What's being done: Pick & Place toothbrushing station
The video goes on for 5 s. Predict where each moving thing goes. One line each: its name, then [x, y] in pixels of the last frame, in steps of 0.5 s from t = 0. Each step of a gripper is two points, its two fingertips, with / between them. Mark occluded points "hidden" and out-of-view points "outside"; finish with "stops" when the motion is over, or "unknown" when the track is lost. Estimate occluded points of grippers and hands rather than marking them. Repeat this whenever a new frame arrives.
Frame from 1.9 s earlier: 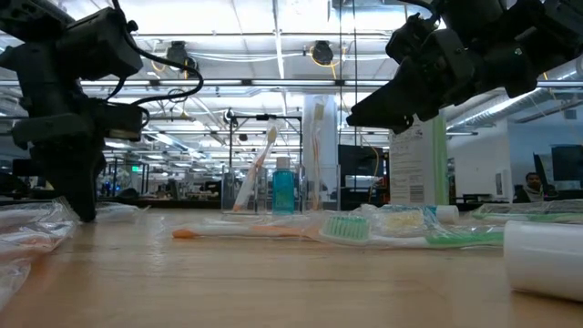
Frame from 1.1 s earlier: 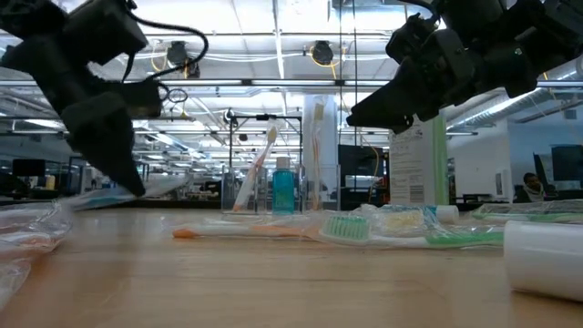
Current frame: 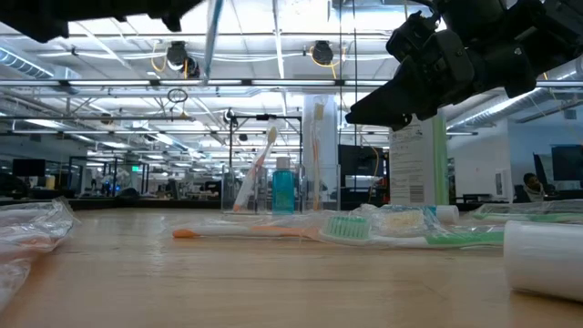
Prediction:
wrapped blue toothbrush: [214, 23] [250, 84] [252, 137] [243, 158] [238, 166] stops
robot's left gripper: outside [261, 63]/[261, 63] [266, 116]/[266, 116] [252, 136]/[254, 136] [249, 146]/[252, 146] [243, 137]/[253, 137] [239, 87]/[248, 85] [229, 58]/[236, 53] [229, 68]/[236, 66] stops
robot's right gripper: [351, 110]/[346, 118] [351, 111]/[346, 119] [351, 111]/[346, 119] [351, 111]/[346, 119] [351, 111]/[346, 119] [346, 118]/[346, 124] [353, 137]/[359, 140] [372, 172]/[383, 176] [370, 207]/[383, 211] [347, 193]/[359, 197] [336, 213]/[348, 216]

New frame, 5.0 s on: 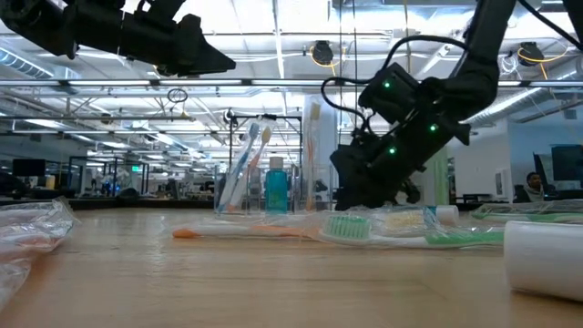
wrapped green toothbrush: [384, 212] [388, 211] [358, 170] [328, 129] [305, 105] [308, 159] [307, 160] [307, 160] [307, 160] [307, 160] [305, 150]
small blue mouthwash bottle: [424, 215] [443, 215] [451, 215] [458, 215] [465, 215] stops
robot's left gripper: [228, 68]/[236, 66] [209, 55]/[215, 53] [197, 39]/[200, 33] stops
robot's right gripper: [336, 213]/[348, 216] [359, 220]/[361, 220] [352, 162]/[353, 162] [307, 46]/[308, 47] [292, 95]/[293, 95] [279, 106]/[281, 107] [259, 100]/[261, 100] [261, 123]/[265, 122] [266, 151]/[270, 151] [273, 156]/[274, 155] [273, 146]/[273, 146]

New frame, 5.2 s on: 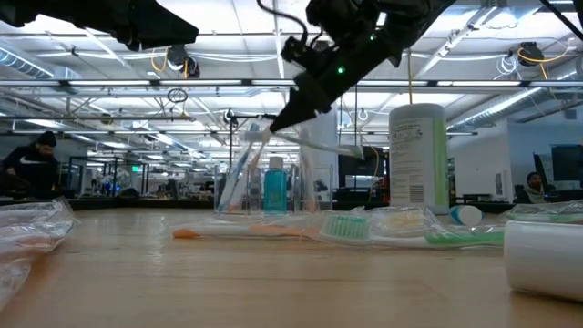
wrapped green toothbrush: [303, 143] [302, 115] [301, 108] [301, 134] [311, 157] [313, 163] stops
wrapped purple toothbrush: [20, 216] [20, 216] [20, 216] [20, 216] [20, 216] [20, 216] [20, 216] [20, 216] [20, 216] [20, 216] [39, 210]
robot's left gripper: [197, 38]/[199, 33] [197, 39]/[199, 32] [197, 38]/[199, 32] [197, 38]/[199, 32] [197, 40]/[199, 35] [197, 41]/[199, 35] [196, 45]/[198, 39] [177, 97]/[175, 91] [48, 178]/[44, 165] outside outside
robot's right gripper: [270, 125]/[270, 125] [258, 35]/[258, 35] [294, 88]/[294, 88] [291, 104]/[291, 104] [310, 117]/[310, 117] [314, 126]/[314, 126] [323, 132]/[331, 133] [306, 79]/[318, 80] [318, 73]/[328, 75] [320, 79]/[329, 81] [320, 79]/[329, 81]

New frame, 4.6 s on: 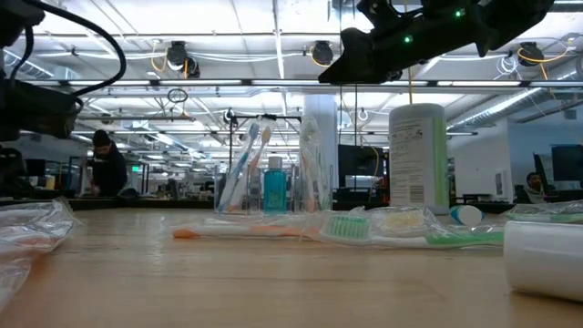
wrapped purple toothbrush: [20, 216] [44, 209] [67, 201] [189, 29] [239, 38] [248, 100] [249, 138] [231, 156] [221, 162] stops
clear plastic organizer: [273, 190] [273, 190] [273, 190] [273, 190] [273, 190] [273, 190] [273, 190] [267, 190] [262, 190] stops
small blue mouthwash bottle: [275, 186] [275, 186] [275, 186] [275, 186] [275, 186] [275, 186] [275, 186] [269, 186] [264, 186] stops
robot's left gripper: outside outside [101, 196]/[101, 196] outside [248, 14]/[248, 14] [264, 75]/[264, 75] [265, 109]/[265, 109] [247, 129]/[247, 129] [225, 131]/[227, 132] [227, 135]/[235, 140] [217, 86]/[230, 91]

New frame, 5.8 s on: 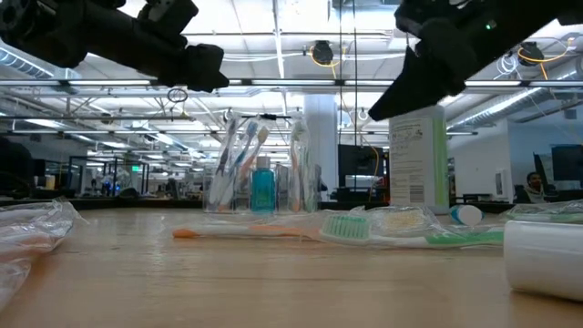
robot's right gripper: [371, 115]/[375, 118] [454, 183]/[465, 187] [474, 217]/[489, 221] [462, 217]/[476, 221] [458, 218]/[472, 218] [441, 191]/[456, 197] [446, 204]/[464, 209] [466, 214]/[483, 214] [447, 186]/[463, 190] [452, 204]/[471, 207] [446, 206]/[465, 210]

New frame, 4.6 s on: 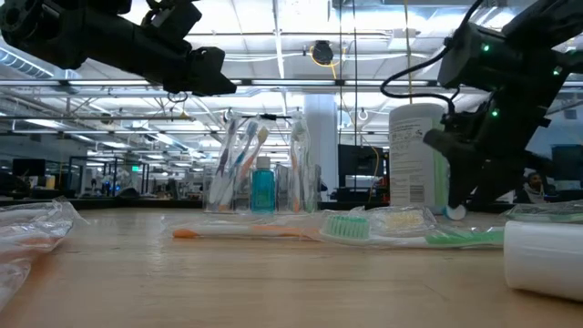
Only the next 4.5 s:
small blue mouthwash bottle: [455, 212] [454, 212] [454, 212] [454, 212] [452, 212] [450, 211] [411, 186] [342, 143] [272, 99] [261, 97]
robot's left gripper: [225, 86]/[236, 89] [225, 87]/[236, 90] [225, 90]/[236, 91] [225, 90]/[236, 91] [225, 90]/[236, 91] [225, 90]/[236, 92] [225, 89]/[236, 92] [189, 37]/[199, 44] [148, 20]/[158, 25] [171, 26]/[178, 29]
robot's right gripper: [453, 207]/[472, 209] [444, 202]/[463, 207] [440, 198]/[462, 206] [443, 202]/[466, 211] [451, 222]/[475, 229] [459, 221]/[473, 225] [409, 175]/[417, 179] [312, 56]/[318, 62] [264, 88]/[269, 84] [279, 105]/[276, 95]

